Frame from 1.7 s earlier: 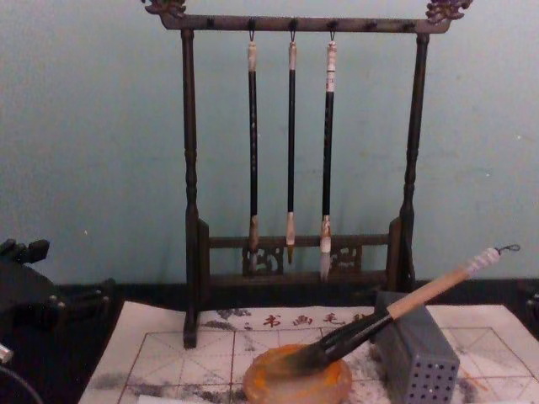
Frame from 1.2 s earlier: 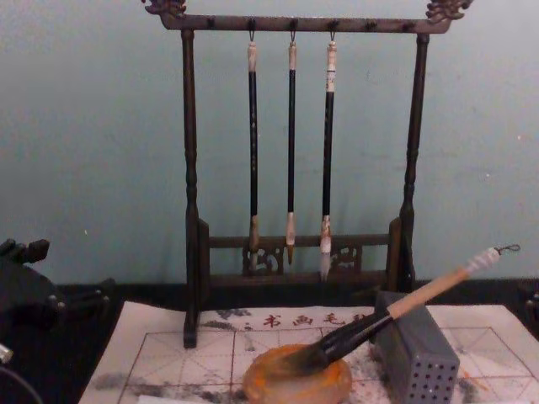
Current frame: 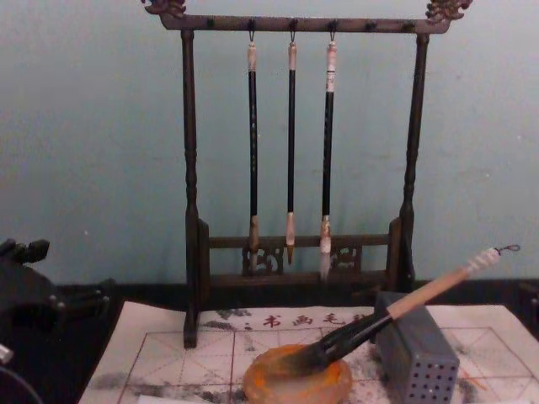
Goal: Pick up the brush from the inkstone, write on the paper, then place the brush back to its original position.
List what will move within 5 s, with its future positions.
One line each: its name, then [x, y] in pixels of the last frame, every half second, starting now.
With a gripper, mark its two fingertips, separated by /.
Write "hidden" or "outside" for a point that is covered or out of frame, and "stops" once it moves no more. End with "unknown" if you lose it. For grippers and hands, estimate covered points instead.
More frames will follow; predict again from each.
robot's right gripper: [524, 289]/outside [503, 268]/outside [486, 258]/[521, 292] [466, 248]/[493, 289] [449, 241]/[471, 284] [437, 245]/[458, 289] [439, 245]/[459, 289] [439, 244]/[460, 289] [440, 247]/[458, 286] [445, 258]/[453, 276] [449, 264]/[453, 273]

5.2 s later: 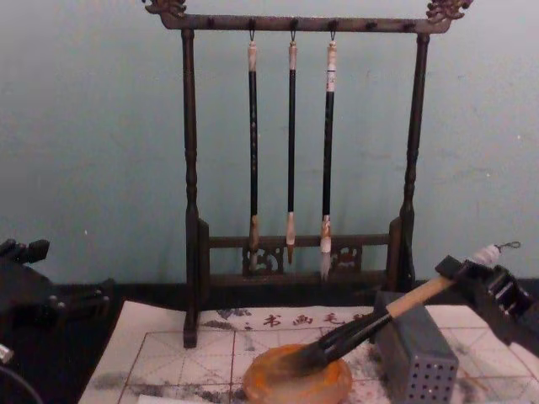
large calligraphy brush with wooden handle: [376, 318] [374, 315] [374, 289] [370, 295] [372, 323] [376, 359] [364, 393] [347, 402] [338, 402] [334, 402] [339, 402]
robot's right gripper: [449, 264]/[453, 273] [447, 261]/[451, 269] [451, 228]/[454, 237] [446, 219]/[449, 227] [442, 232]/[443, 238] [441, 253]/[442, 258] [421, 279]/[421, 283] [400, 292]/[401, 295] [391, 298]/[393, 301] [385, 304]/[387, 306] [391, 304]/[393, 306]

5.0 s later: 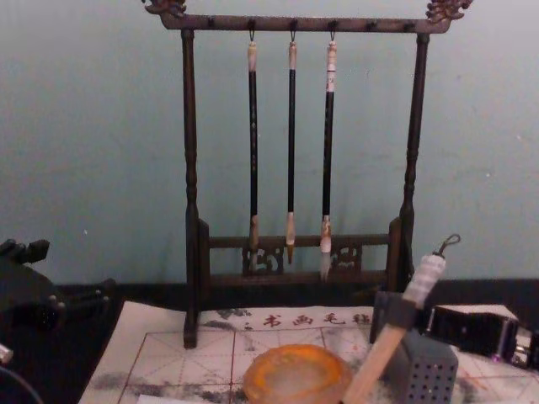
large calligraphy brush with wooden handle: [339, 402] [357, 402] [374, 402] [383, 390] [384, 366] [382, 358] [382, 363] [378, 359] [380, 325] [380, 309] [380, 310]
robot's right gripper: [391, 304]/[393, 306] [409, 298]/[411, 300] [428, 292]/[430, 295] [437, 284]/[439, 287] [444, 262]/[445, 266] [443, 257]/[444, 262] [442, 260]/[444, 265] [440, 259]/[441, 264] [446, 240]/[449, 246] [451, 237]/[456, 244] [450, 246]/[455, 252]

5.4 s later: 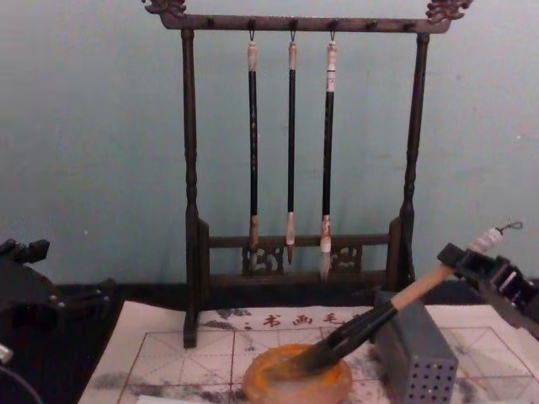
robot's right gripper: [451, 252]/[455, 259] [450, 260]/[455, 267] [454, 266]/[459, 273] [453, 265]/[458, 273] [452, 264]/[458, 273] [444, 253]/[461, 280] [441, 247]/[466, 287] [452, 248]/[480, 285] [468, 289]/[514, 307] [478, 296]/outside [476, 296]/outside

